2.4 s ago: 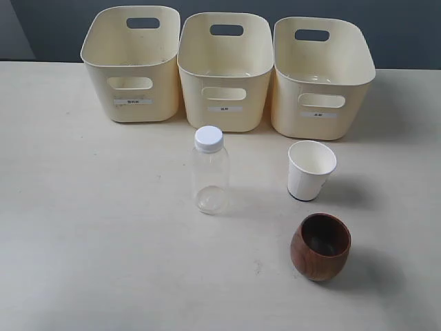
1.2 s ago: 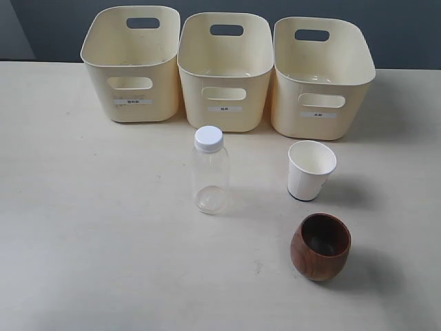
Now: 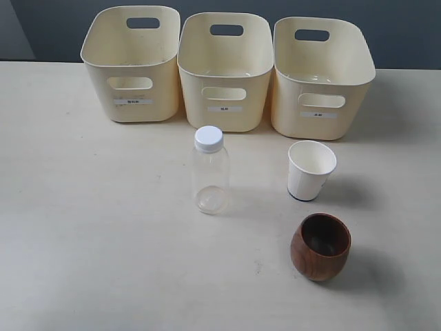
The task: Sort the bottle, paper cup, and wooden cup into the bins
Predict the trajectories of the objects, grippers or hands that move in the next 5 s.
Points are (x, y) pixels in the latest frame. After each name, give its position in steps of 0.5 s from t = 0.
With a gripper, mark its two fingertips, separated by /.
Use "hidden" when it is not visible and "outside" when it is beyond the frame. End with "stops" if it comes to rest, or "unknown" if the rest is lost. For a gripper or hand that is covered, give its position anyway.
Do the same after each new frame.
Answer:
black robot gripper: outside outside outside outside outside outside outside (340, 117)/(427, 172) (333, 199)/(387, 248) (326, 226)/(355, 270) (319, 238)/(335, 271)

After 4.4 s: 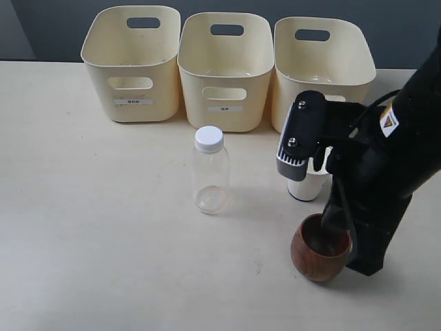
brown wooden cup: (320, 248) (320, 248) (320, 248) (320, 248) (320, 248) (320, 248) (316, 243) (325, 243) (309, 130) (325, 68) (342, 6)
black robot gripper: (327, 223)/(360, 270) (321, 238)/(338, 271) (310, 237)/(322, 269) (299, 237)/(309, 269) (294, 243)/(302, 273) (297, 245)/(298, 276) (303, 250)/(296, 280) (312, 250)/(308, 281) (305, 154)/(319, 192) (308, 103)/(310, 128) (311, 52)/(302, 63)

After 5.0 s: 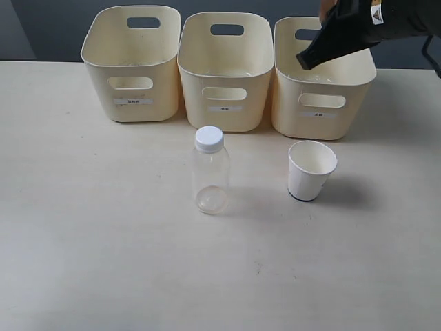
brown wooden cup: (342, 6) (334, 34) (327, 63) (323, 85) (330, 86) (331, 88) hidden hidden hidden (331, 85) hidden
black robot gripper: (311, 52)/(302, 63) (307, 60)/(297, 70) (303, 68)/(291, 77) (301, 70)/(287, 80) (302, 49)/(283, 70) (292, 40)/(276, 76) (290, 110)/(285, 141) (284, 124)/(277, 153) (276, 132)/(271, 159) (269, 135)/(269, 162) (274, 146)/(274, 171)

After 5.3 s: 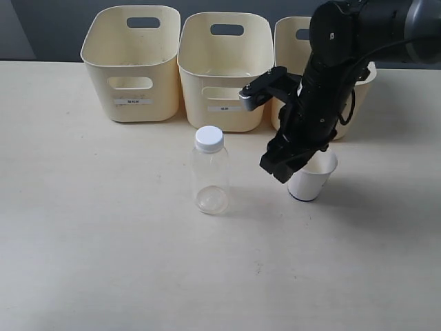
white paper cup: (311, 170) (306, 173) (301, 142) (274, 39) (252, 16) (240, 25) (244, 47) (247, 61) (240, 70) (229, 79) (221, 82)
black robot gripper: (277, 152)/(276, 177) (289, 171)/(268, 175) (290, 148)/(268, 153) (264, 61)/(251, 73) (240, 43)/(227, 54) (228, 42)/(210, 52) (233, 51)/(209, 58) (236, 65)/(212, 71) (232, 71)/(210, 73) (213, 60)/(203, 70) (182, 61)/(193, 88)

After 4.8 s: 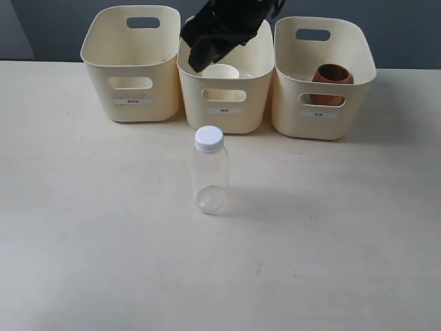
clear plastic bottle with white cap: (210, 171) (210, 171) (210, 171) (210, 171) (210, 171) (210, 171) (210, 170) (209, 168) (208, 166) (172, 129) (104, 39)
black robot gripper: (187, 37)/(196, 67) (174, 96)/(188, 120) (170, 102)/(183, 134) (178, 114)/(190, 147) (182, 123)/(195, 154) (180, 127)/(193, 154) (180, 129)/(192, 151) (182, 131)/(194, 149) (185, 133)/(197, 147) (157, 103)/(156, 117) (94, 32)/(91, 48)

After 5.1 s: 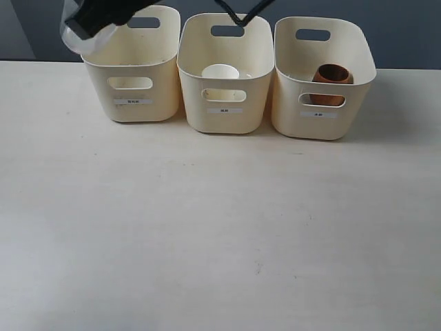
clear plastic bottle with white cap: (90, 19) (107, 16) (144, 42) (150, 48) (153, 53) (154, 58) (152, 65) (151, 69) (151, 73) (146, 76) (137, 81)
black robot gripper: (80, 17)/(77, 32) (98, 18)/(92, 32) (131, 33)/(119, 46) (137, 41)/(124, 53) (140, 45)/(126, 57) (142, 48)/(126, 60) (151, 48)/(124, 57) (149, 41)/(125, 54) (146, 34)/(127, 52) (128, 37)/(110, 59) (111, 31)/(105, 53)

